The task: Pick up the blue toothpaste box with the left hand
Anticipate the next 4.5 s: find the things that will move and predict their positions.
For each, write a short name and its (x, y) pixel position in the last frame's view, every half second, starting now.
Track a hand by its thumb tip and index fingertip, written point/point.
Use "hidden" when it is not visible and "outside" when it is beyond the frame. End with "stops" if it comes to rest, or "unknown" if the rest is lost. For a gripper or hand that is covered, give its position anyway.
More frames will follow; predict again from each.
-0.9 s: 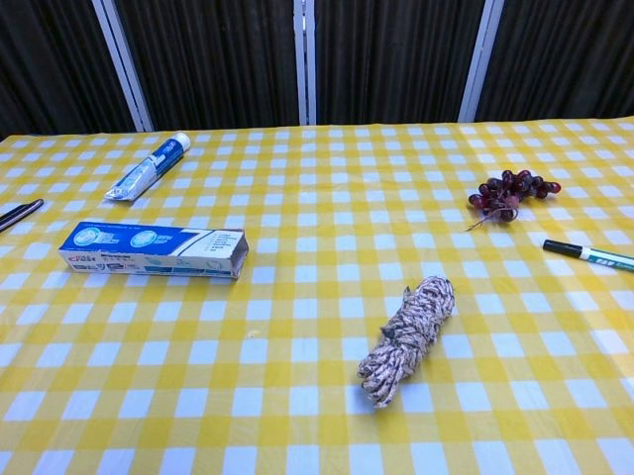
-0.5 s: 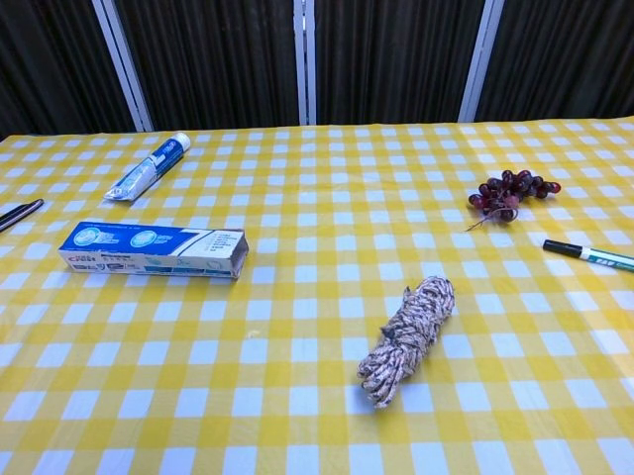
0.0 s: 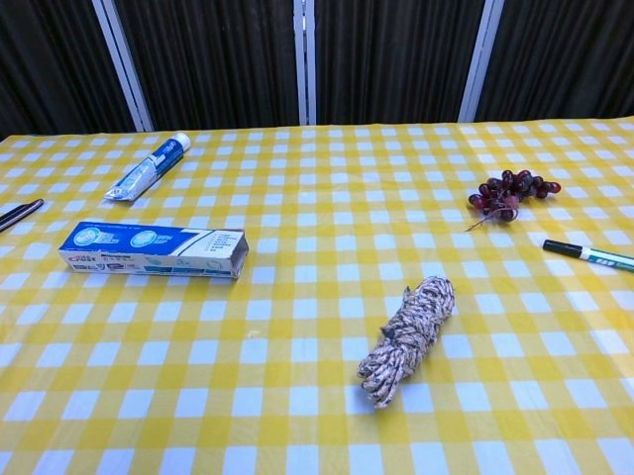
blue toothpaste box: (154, 249) (154, 249) (154, 249) (154, 249) (152, 251) (151, 246) (143, 168) (149, 99) (148, 16) (155, 38)
blue and white toothpaste tube: hidden hidden hidden hidden hidden hidden (192, 182) (303, 181) (263, 217) (263, 217)
left robot hand: outside outside (27, 251)/(72, 181) (79, 267)/(118, 207) (107, 273)/(135, 224) (116, 263)/(134, 224) (106, 182)/(121, 139) (112, 122)/(119, 72) (109, 37)/(113, 0) (105, 49)/(123, 0)

